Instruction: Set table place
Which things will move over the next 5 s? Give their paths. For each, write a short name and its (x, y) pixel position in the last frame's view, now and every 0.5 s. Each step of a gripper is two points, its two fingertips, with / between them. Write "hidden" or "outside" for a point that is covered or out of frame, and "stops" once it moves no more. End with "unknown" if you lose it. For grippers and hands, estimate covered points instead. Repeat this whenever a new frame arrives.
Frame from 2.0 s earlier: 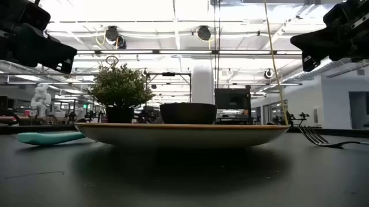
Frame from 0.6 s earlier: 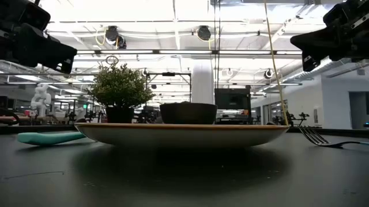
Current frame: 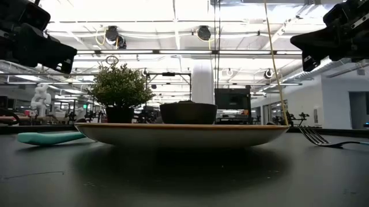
left gripper: (76, 50)/(76, 52) (76, 50)/(76, 52) (76, 50)/(76, 52) (76, 50)/(76, 52) (76, 49)/(76, 51) (77, 45)/(77, 47) (78, 40)/(78, 42) (78, 38)/(78, 40) (79, 36)/(79, 38) (81, 37)/(81, 39) (83, 38)/(83, 41)
right gripper: (291, 39)/(291, 41) (291, 39)/(291, 41) (291, 39)/(291, 41) (291, 39)/(291, 41) (291, 39)/(291, 41) (291, 39)/(291, 41) (291, 39)/(291, 41) (291, 39)/(291, 41) (291, 39)/(291, 41) (289, 35)/(289, 38) (283, 30)/(283, 33)

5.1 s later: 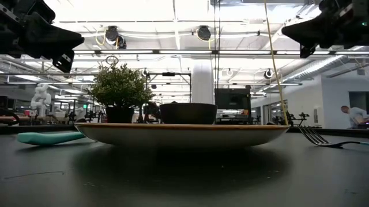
right gripper: (282, 29)/(282, 32) (268, 43)/(268, 45) (252, 53)/(252, 55) (238, 53)/(238, 56) (217, 48)/(217, 51) (201, 56)/(201, 58) (195, 68)/(196, 70) (203, 80)/(204, 81) (206, 90)/(208, 92) (204, 94)/(209, 98) (202, 105)/(209, 110)

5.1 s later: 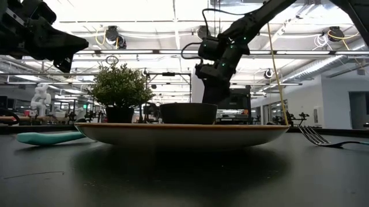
dark gray ceramic bowl: (189, 120) (189, 120) (189, 120) (189, 120) (191, 119) (195, 119) (195, 113) (198, 94) (199, 76) (213, 64) (231, 54)
right gripper: (202, 106)/(209, 112) (199, 111)/(207, 118) (197, 113)/(204, 120) (195, 114)/(202, 121) (196, 115)/(202, 121) (199, 116)/(202, 119) (198, 111)/(201, 113) (201, 93)/(203, 95) (201, 76)/(204, 79) (212, 65)/(214, 67) (227, 54)/(229, 57)

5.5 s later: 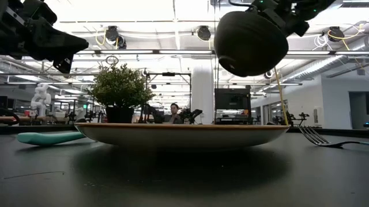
dark gray ceramic bowl: (251, 44) (259, 43) (265, 42) (272, 41) (284, 39) (286, 35) (276, 31) (266, 26) (250, 21) (234, 24) (218, 48)
right gripper: (242, 43)/(244, 45) (249, 43)/(251, 45) (255, 42)/(257, 45) (261, 41)/(263, 44) (271, 39)/(274, 42) (274, 36)/(276, 39) (265, 32)/(267, 35) (256, 28)/(258, 31) (242, 26)/(245, 28) (228, 30)/(230, 32) (213, 51)/(216, 53)

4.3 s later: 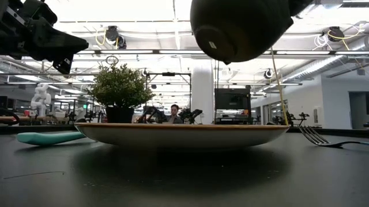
dark gray ceramic bowl: (240, 18) (224, 36) (211, 63) (206, 82) (207, 96) (207, 101) (205, 100) (204, 99) (206, 99) (202, 99) (202, 98)
right gripper: (234, 24)/(236, 26) (219, 41)/(221, 43) (206, 65)/(209, 67) (201, 81)/(203, 83) (200, 91)/(202, 93) (199, 96)/(202, 99) (198, 94)/(200, 97) (197, 93)/(199, 95) (199, 95)/(202, 98) (195, 96)/(201, 101) (192, 94)/(203, 103)

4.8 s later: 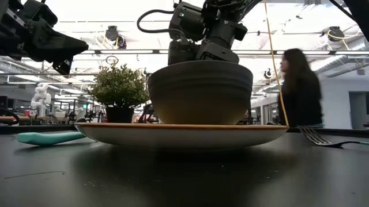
dark gray ceramic bowl: (200, 98) (205, 99) (208, 101) stops
right gripper: (193, 95)/(202, 103) (192, 93)/(204, 102) (191, 85)/(202, 93) (186, 75)/(192, 78) (183, 56)/(186, 58) (205, 28)/(206, 30) (241, 9)/(242, 11) (258, 17)/(258, 19) (274, 24)/(275, 27) (282, 33)/(283, 35) (285, 42)/(285, 44)

